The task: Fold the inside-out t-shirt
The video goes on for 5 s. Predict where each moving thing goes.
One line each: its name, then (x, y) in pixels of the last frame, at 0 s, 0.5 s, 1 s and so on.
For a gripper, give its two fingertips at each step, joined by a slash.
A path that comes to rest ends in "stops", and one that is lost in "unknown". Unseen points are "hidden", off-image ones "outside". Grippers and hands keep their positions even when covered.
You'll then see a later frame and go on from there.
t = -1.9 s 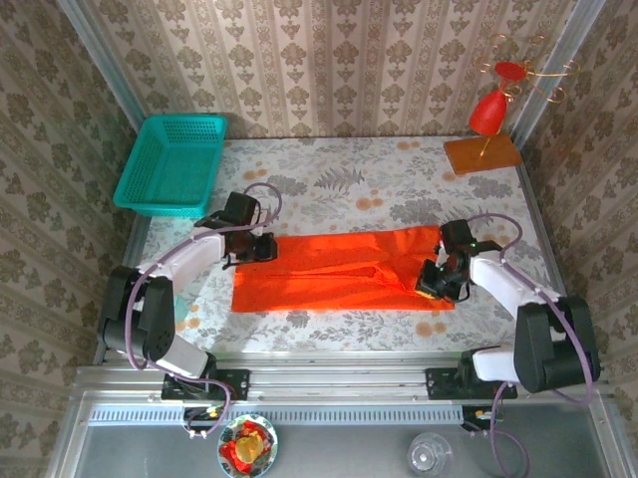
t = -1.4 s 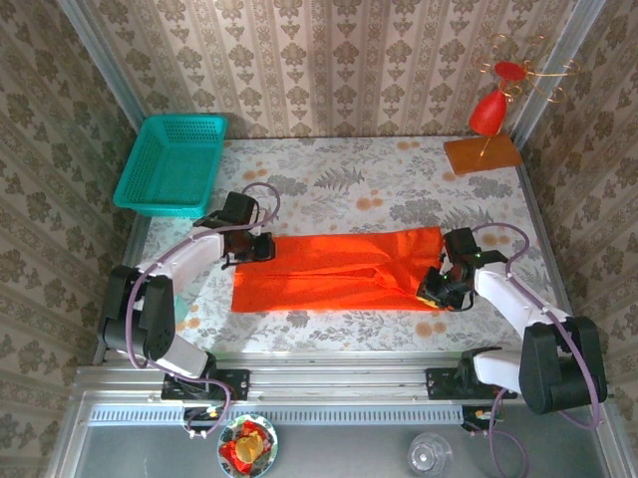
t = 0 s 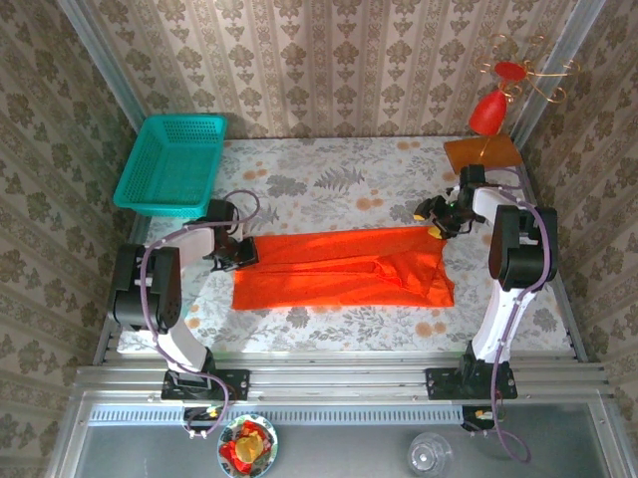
robot's left gripper: (253, 262)/(255, 261) (256, 257)/(260, 256) (255, 267)/(260, 266) (251, 265)/(254, 264) (248, 265)/(251, 264) (248, 272)/(251, 271) (243, 267)/(249, 265) (248, 273)/(253, 272) stops
robot's right gripper: (417, 218)/(430, 231) (377, 234)/(393, 243) (374, 272)/(390, 280) (356, 245)/(370, 254) (362, 257)/(377, 265) (366, 263)/(381, 272) (385, 254)/(401, 262) (431, 261)/(450, 268) (431, 271)/(449, 275) (431, 274)/(448, 276) (431, 274)/(440, 275)

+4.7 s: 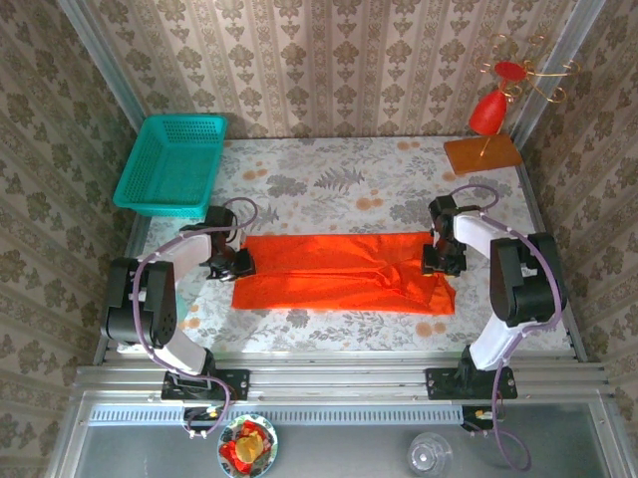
orange t-shirt: (344, 273) (357, 272) (371, 272) (379, 272) (362, 274) (346, 275) (336, 276) stops
robot's left gripper: (247, 275)/(252, 273) (246, 275)/(252, 274) (250, 270)/(254, 269) (280, 273)/(281, 272) (289, 272)/(289, 272) (289, 273)/(289, 273) (289, 273)/(289, 272) (272, 266)/(274, 265) (270, 268)/(281, 265) (299, 267)/(317, 269) (249, 301)/(266, 301)
robot's right gripper: (429, 274)/(444, 275) (434, 274)/(437, 275) (478, 264)/(479, 264) (431, 261)/(432, 261) (363, 273)/(364, 273) (320, 268)/(321, 268) (298, 265)/(299, 265) (287, 263)/(300, 267) (310, 247)/(325, 253) (357, 272)/(374, 278) (375, 283)/(393, 288)

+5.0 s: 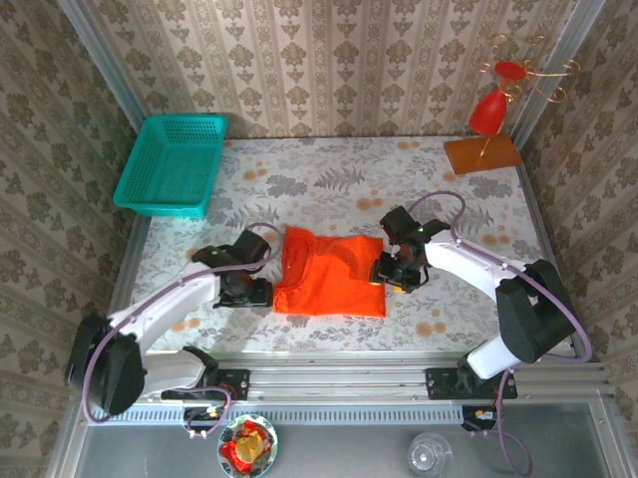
orange t-shirt: (331, 274) (331, 274) (332, 273) (332, 273) (334, 275) (336, 277) (336, 277) (339, 275) (331, 280) (323, 285) (318, 288)
robot's left gripper: (248, 301)/(266, 301) (268, 309)/(282, 304) (281, 301)/(283, 301) (287, 285)/(287, 284) (280, 307)/(283, 306) (268, 261)/(281, 256) (288, 236)/(299, 233) (288, 233)/(289, 233) (310, 217)/(313, 216) (284, 209)/(294, 207) (283, 272)/(285, 272)
robot's right gripper: (375, 283)/(393, 288) (377, 298)/(393, 303) (373, 308)/(378, 309) (384, 307)/(385, 307) (383, 311)/(386, 312) (387, 277)/(400, 282) (383, 256)/(394, 259) (395, 260)/(395, 260) (375, 303)/(378, 305) (360, 285)/(371, 289) (340, 281)/(348, 281)

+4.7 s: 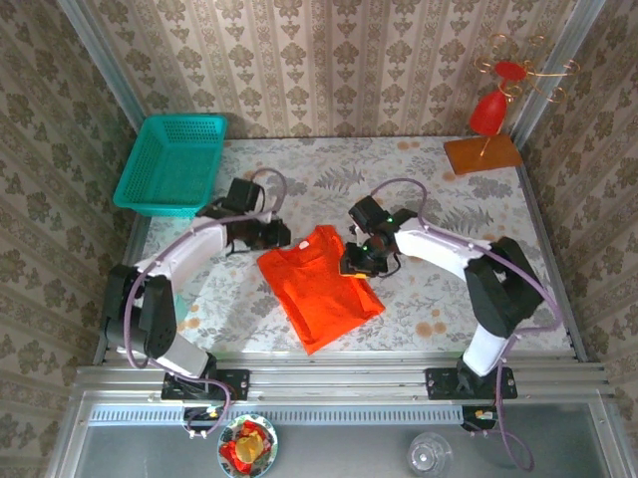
robot's left gripper: (285, 241)/(289, 240) (285, 273)/(287, 272) (293, 236)/(295, 236) (309, 261)/(311, 261) (308, 296)/(308, 296) stops
robot's right gripper: (345, 274)/(355, 275) (344, 292)/(352, 292) (329, 305)/(336, 306) (362, 263)/(370, 267) (354, 257)/(359, 260) (351, 243)/(352, 243) (357, 250)/(365, 253) (354, 253)/(364, 257) (349, 251)/(359, 255) stops

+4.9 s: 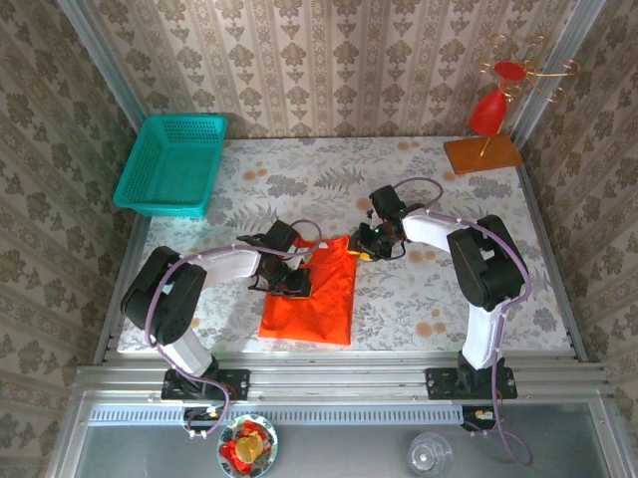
orange t-shirt: (311, 291) (311, 291) (311, 291) (330, 289) (337, 288) (341, 281) stops
robot's left gripper: (308, 295)/(308, 295) (308, 295)/(308, 295) (308, 296)/(308, 296) (322, 299)/(323, 299) (314, 255)/(321, 254) (278, 243)/(288, 238) (290, 246)/(297, 242) (304, 235)/(304, 235) (303, 241)/(304, 240) (297, 240)/(302, 238) (298, 245)/(307, 242)
robot's right gripper: (350, 252)/(358, 255) (350, 253)/(359, 257) (347, 251)/(353, 254) (360, 251)/(361, 251) (373, 248)/(373, 248) (372, 239)/(373, 239) (370, 234)/(371, 234) (373, 236)/(374, 237) stops

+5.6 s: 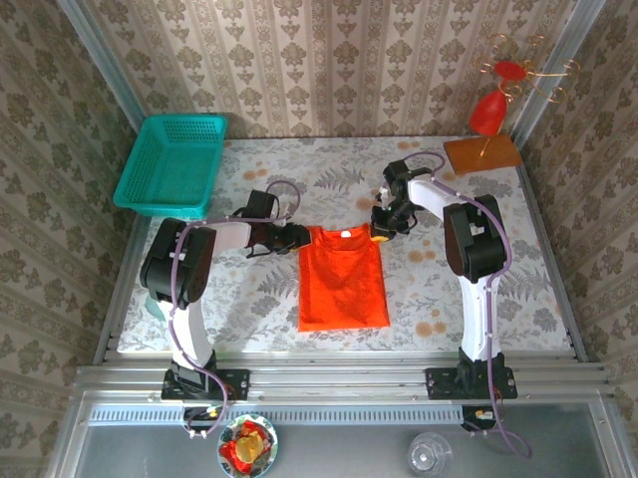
orange t-shirt: (342, 279) (340, 279) (338, 247) (337, 230) (338, 237) (339, 245) (337, 243) (335, 239) (331, 243) (325, 252) (321, 260)
robot's left gripper: (305, 245)/(312, 242) (310, 244)/(312, 243) (308, 213)/(308, 213) (308, 132)/(308, 132) (304, 185)/(305, 185) (311, 237)/(311, 237) (314, 272)/(314, 273) (304, 229)/(304, 229) (299, 225)/(299, 225) (296, 246)/(296, 246) (289, 243)/(289, 243)
robot's right gripper: (374, 240)/(374, 240) (374, 240)/(374, 240) (378, 214)/(378, 215) (392, 132)/(393, 132) (384, 190)/(384, 190) (376, 250)/(377, 249) (368, 273)/(368, 273) (376, 242)/(376, 242) (375, 231)/(376, 231) (368, 262)/(369, 262) (361, 250)/(362, 250)

